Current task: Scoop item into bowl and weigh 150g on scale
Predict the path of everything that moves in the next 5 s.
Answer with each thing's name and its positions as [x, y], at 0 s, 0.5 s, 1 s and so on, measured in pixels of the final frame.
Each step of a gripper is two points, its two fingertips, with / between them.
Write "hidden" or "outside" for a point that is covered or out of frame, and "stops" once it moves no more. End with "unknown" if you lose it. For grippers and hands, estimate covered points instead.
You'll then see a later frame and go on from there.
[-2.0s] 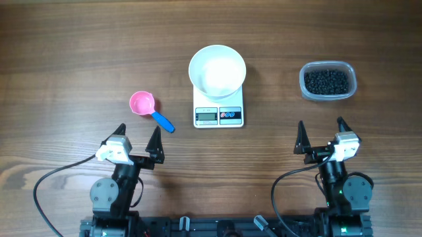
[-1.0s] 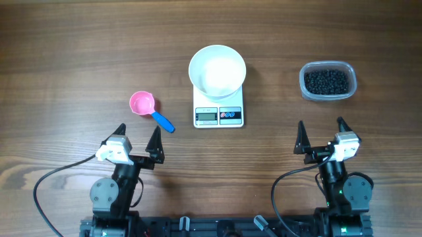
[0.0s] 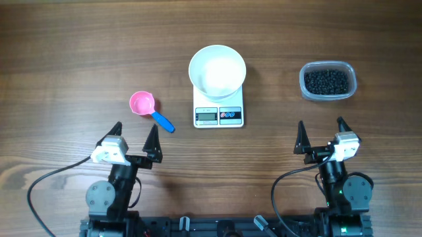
pink scoop with blue handle: [150, 110] [150, 110] [150, 110] [150, 110] [150, 110] [150, 110] [150, 110] [150, 110] [150, 109] [150, 105] [150, 99]
robot's left gripper: [120, 123]/[154, 126] [96, 127]/[133, 122] [80, 108]/[122, 98] [120, 99]/[155, 94] [124, 103]/[156, 93] [117, 112]/[141, 95] [124, 117]/[142, 103] [131, 116]/[143, 107] [138, 111]/[138, 111] [139, 113]/[139, 113] [139, 101]/[139, 101]

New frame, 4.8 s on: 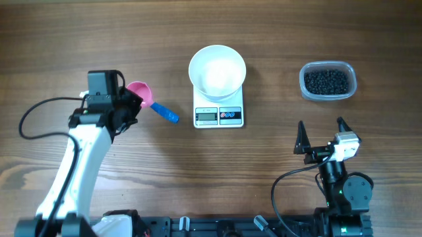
pink scoop with blue handle: [148, 101] [154, 97] [154, 94] [154, 92] [153, 90] [152, 88] [152, 88] [152, 88] [163, 91] [182, 95] [200, 103]
robot's left gripper: [136, 105]/[136, 104] [142, 102]/[142, 101] [143, 97]/[143, 97] [143, 93]/[143, 93] [141, 90]/[141, 90] [142, 92]/[142, 92] [143, 93]/[143, 93] [143, 93]/[143, 93] [150, 94]/[150, 94] [176, 101]/[176, 101] [190, 107]/[190, 107]
robot's right gripper: [301, 122]/[338, 118] [301, 122]/[338, 118] [301, 122]/[338, 118] [301, 122]/[338, 118] [302, 122]/[338, 118] [327, 113]/[312, 126] [327, 113]/[310, 125] [296, 119]/[309, 124] [268, 114]/[277, 117] [231, 134]/[241, 125] [216, 126]/[232, 117]

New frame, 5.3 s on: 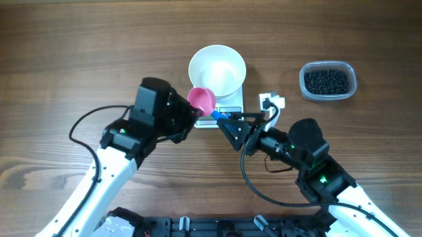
pink scoop with blue handle: [210, 108] [214, 109] [214, 109] [214, 109] [213, 110] [221, 112] [239, 116] [263, 118] [284, 108] [305, 98] [320, 93]
robot's left gripper: [200, 112]/[200, 112] [205, 113]/[205, 112] [205, 113]/[205, 112] [205, 113]/[205, 113] [202, 118]/[206, 110] [197, 127]/[209, 100] [175, 112]/[187, 84] [152, 113]/[164, 85] [150, 115]/[166, 89] [136, 101]/[170, 95] [134, 98]/[170, 99]
robot's right gripper: [220, 120]/[232, 115] [219, 119]/[227, 117] [221, 118]/[225, 117] [220, 120]/[222, 119] [221, 120]/[221, 120] [226, 121]/[226, 121] [240, 121]/[241, 121] [271, 130]/[271, 130] [302, 115]/[302, 115] [312, 107]/[313, 107] [319, 107]/[320, 107]

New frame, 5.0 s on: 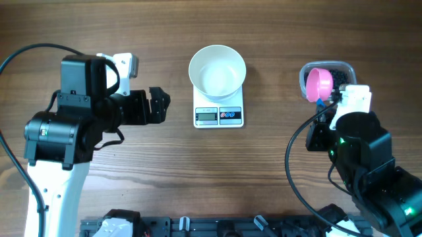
pink scoop with blue handle: [320, 93] [322, 89] [327, 84] [330, 81] [330, 79] [328, 78] [324, 77] [320, 76] stops
robot's left gripper: [133, 99]/[169, 99] [173, 98]/[173, 98] [218, 111]/[218, 111] [218, 117]/[218, 117] [222, 115]/[222, 115] stops
robot's right gripper: [319, 107]/[320, 107] [320, 106]/[321, 106] [326, 98]/[328, 98] [328, 94]/[329, 95] [328, 94]/[329, 94] [322, 92]/[323, 92] [319, 91]/[319, 91] stops

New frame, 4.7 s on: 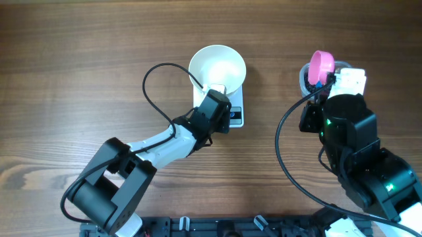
pink scoop with blue handle: [320, 76] [320, 76] [320, 72] [320, 61] [323, 45] [327, 29] [335, 21] [338, 17] [337, 19] stops
robot's left gripper: [222, 113]/[222, 113] [224, 114]/[224, 114] [221, 116]/[221, 116] [213, 117]/[213, 117] [224, 122]/[224, 122] [219, 126]/[219, 126] [218, 125]/[218, 125] [226, 119]/[226, 119] [229, 115]/[229, 115] [225, 114]/[225, 114] [225, 114]/[225, 114]
robot's right gripper: [318, 90]/[319, 90] [318, 90]/[319, 90] [318, 87]/[319, 87] [318, 76]/[319, 76] [314, 64]/[315, 64] [324, 44]/[325, 44] [332, 33]/[333, 33] [333, 32]/[334, 32] [331, 36]/[332, 37] stops

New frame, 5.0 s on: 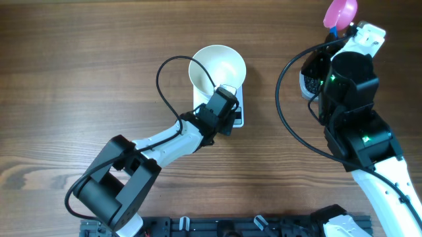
pink scoop with blue handle: [336, 22] [337, 20] [337, 20] [337, 18] [338, 17] [333, 14] [329, 10] [321, 11] [303, 31] [284, 51] [279, 56]
robot's left gripper: [225, 114]/[225, 114] [224, 115]/[224, 115] [226, 112]/[226, 112] [220, 103]/[222, 103] [173, 97]/[208, 105] [146, 82]/[181, 96] [126, 77]/[161, 89] [133, 70]/[164, 94] [134, 74]/[164, 104] [131, 65]/[160, 98] [133, 67]/[160, 99]
robot's right gripper: [331, 36]/[332, 37] [332, 35]/[332, 35] [332, 34]/[333, 34] [333, 31]/[333, 32] [332, 31]/[333, 32] [328, 33]/[329, 33] [324, 28]/[325, 28] [322, 18]/[323, 18] [317, 24]/[318, 24] [284, 62]/[285, 62] [281, 64]/[281, 64]

